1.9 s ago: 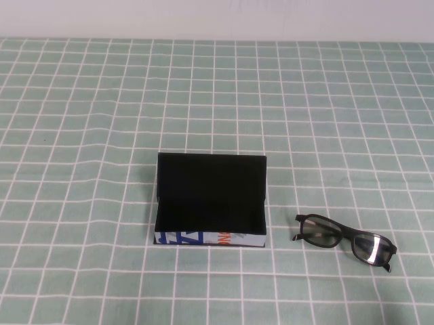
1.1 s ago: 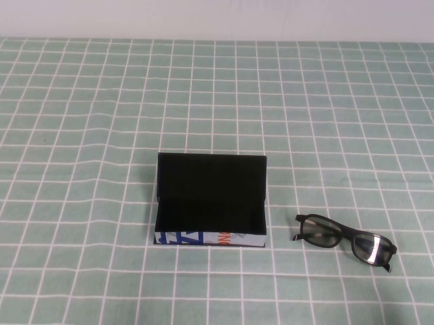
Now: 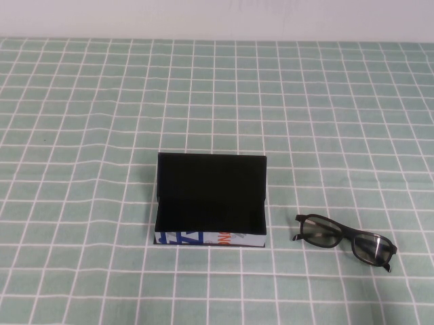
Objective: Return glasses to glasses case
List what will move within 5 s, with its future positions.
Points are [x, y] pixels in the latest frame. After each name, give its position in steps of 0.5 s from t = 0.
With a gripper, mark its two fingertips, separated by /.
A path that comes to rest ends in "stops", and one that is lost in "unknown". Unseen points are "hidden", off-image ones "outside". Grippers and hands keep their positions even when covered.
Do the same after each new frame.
black-framed glasses: [346, 241] [346, 241] [346, 241] [346, 241] [346, 241] [346, 241] [346, 241] [346, 241] [346, 241] [347, 244] [357, 248]
robot's right gripper: outside outside outside outside outside outside [352, 201]/[363, 177] [352, 233]/[362, 206] [348, 243]/[357, 217] [345, 257]/[351, 236] [357, 253]/[361, 241]

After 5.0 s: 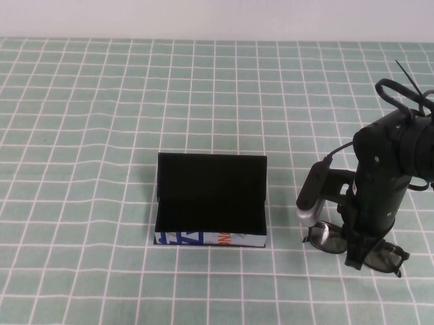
black-framed glasses: [357, 248] [359, 240] [358, 240] [355, 234] [350, 225] [345, 215] [293, 187] [233, 197] [212, 200] [214, 208] [210, 216]
robot's right gripper: [357, 253]/[361, 241] [360, 243]/[362, 239] [355, 235]/[355, 234] [356, 245]/[356, 242] [355, 245]/[356, 244] [343, 223]/[343, 222] [299, 171]/[300, 170] [237, 197]/[237, 196] [213, 200]/[213, 199] [216, 209]/[216, 208] [213, 214]/[213, 213]

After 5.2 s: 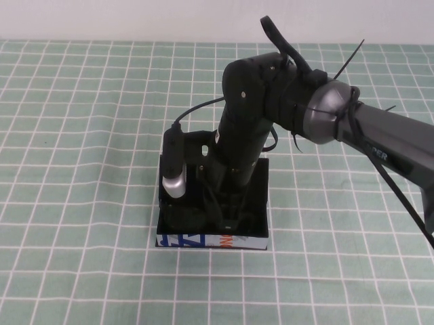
robot's right gripper: [213, 216]/[213, 210] [219, 212]/[219, 203] [261, 106]/[261, 106] outside outside outside outside outside outside stops

